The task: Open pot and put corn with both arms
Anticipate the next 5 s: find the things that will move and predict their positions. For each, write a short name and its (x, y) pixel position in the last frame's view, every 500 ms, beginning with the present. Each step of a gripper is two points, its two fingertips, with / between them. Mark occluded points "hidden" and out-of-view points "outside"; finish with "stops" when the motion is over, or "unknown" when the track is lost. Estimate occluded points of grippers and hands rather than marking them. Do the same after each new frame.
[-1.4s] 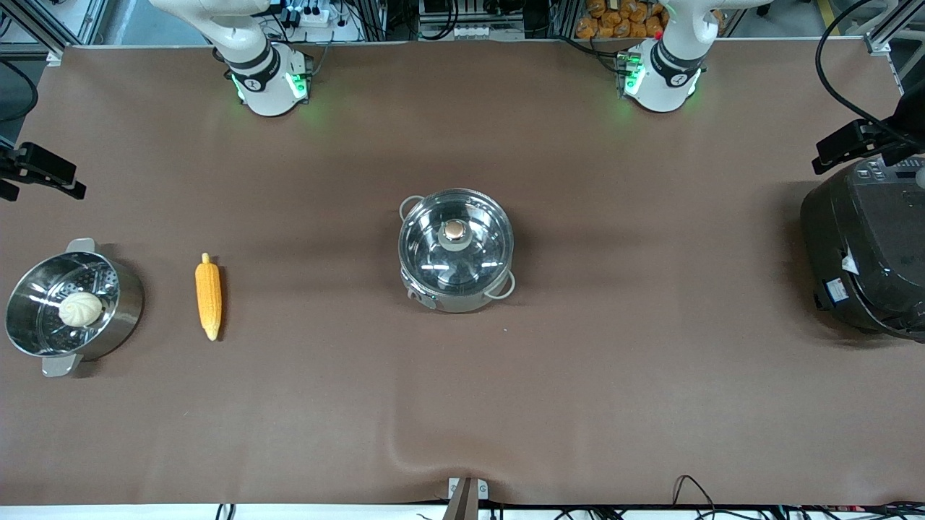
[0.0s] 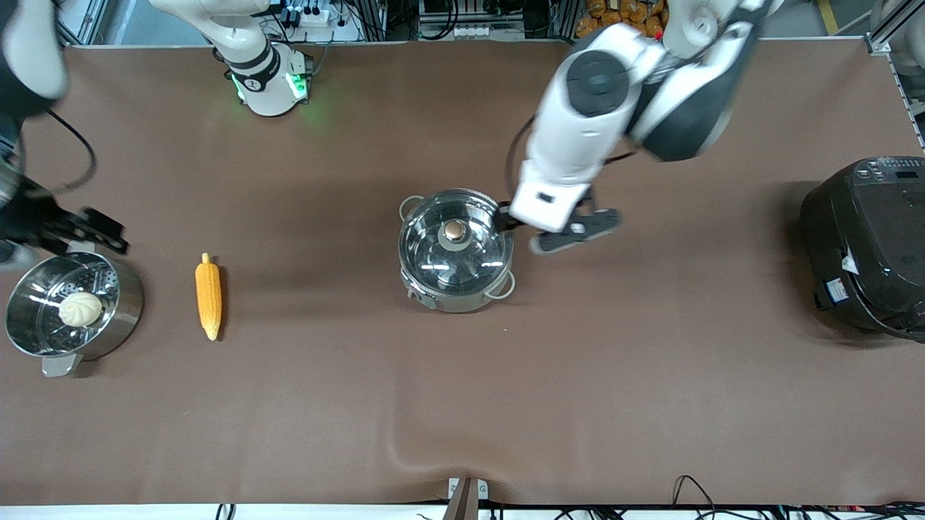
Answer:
yellow corn cob: (208, 296) (208, 296) (208, 296) (207, 299) (205, 300) (221, 304) (296, 285) (386, 260) (458, 245) stops
glass pot lid with knob: (455, 241) (455, 241) (455, 241) (455, 241) (455, 241) (464, 235) (529, 249) (609, 268) (670, 277) stops
robot's left gripper: (508, 234)/(554, 218) (449, 253)/(488, 232) (435, 245)/(472, 224) (442, 246)/(470, 230) (446, 244)/(465, 233) (449, 237)/(469, 226) (558, 246)/(583, 237) (677, 287)/(702, 282) (668, 278)/(688, 274) (666, 275)/(685, 272) (682, 291)/(723, 285)
robot's right gripper: (69, 252)/(124, 250) (151, 291)/(195, 285) (186, 297)/(222, 282) (190, 299)/(218, 286) (197, 300)/(214, 292) (205, 300)/(220, 294) (291, 292)/(306, 290) (407, 239)/(423, 237) (449, 226)/(465, 225) (435, 234)/(475, 230) (336, 234)/(383, 239)

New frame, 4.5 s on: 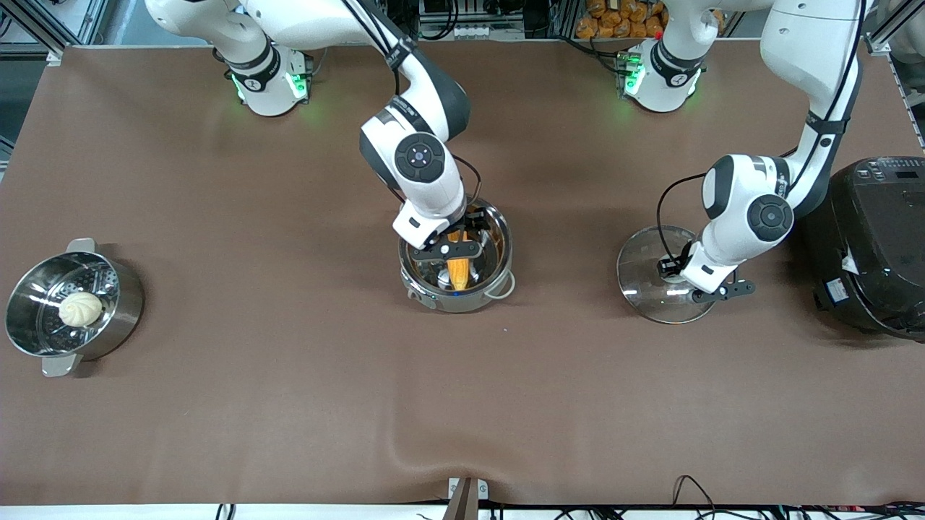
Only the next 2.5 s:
robot's left gripper: (666, 275)/(685, 272) (678, 290)/(718, 285) (762, 259)/(818, 252) (806, 203)/(865, 194) (799, 178)/(858, 170) (801, 177)/(862, 170)
robot's right gripper: (437, 235)/(476, 231) (347, 232)/(395, 235) (201, 258)/(248, 267) (83, 209)/(139, 212) (30, 174)/(90, 179) (39, 185)/(99, 190)

